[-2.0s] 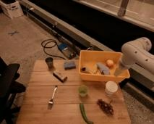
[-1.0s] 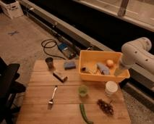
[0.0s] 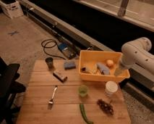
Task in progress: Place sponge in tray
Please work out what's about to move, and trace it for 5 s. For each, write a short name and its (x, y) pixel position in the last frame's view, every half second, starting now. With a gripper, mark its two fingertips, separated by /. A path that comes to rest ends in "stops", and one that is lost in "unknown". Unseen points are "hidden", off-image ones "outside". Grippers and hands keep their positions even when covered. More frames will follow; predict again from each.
robot's right gripper: (115, 75)/(126, 65) (115, 67)/(125, 57) (104, 60)/(111, 47) (101, 61)/(108, 47) (96, 59)/(102, 45) (80, 61)/(82, 47) (68, 66)/(68, 53) (68, 66)/(68, 53) (67, 68)/(68, 55) (66, 69)/(68, 58) (66, 70)/(68, 59)

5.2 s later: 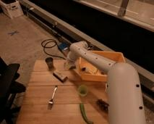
blue-gray sponge: (70, 65) (70, 65) (70, 65) (69, 66) (69, 67) (69, 67) (69, 67) (67, 61) (70, 57) (80, 56) (89, 56)
robot's right gripper: (66, 71)/(68, 60) (66, 70)/(68, 59) (69, 69)/(71, 58) (69, 69)/(72, 59) (68, 70)/(70, 61) (69, 67)/(69, 64) (69, 67)/(69, 64) (67, 63)/(68, 60) (68, 55)/(68, 52) (79, 54)/(80, 50) (89, 60)/(95, 51)

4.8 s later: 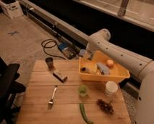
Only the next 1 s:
blue-gray sponge: (86, 55) (93, 58) (91, 67)
robot's right gripper: (86, 57)/(90, 50) (90, 63)/(98, 56) (90, 64)/(97, 57)

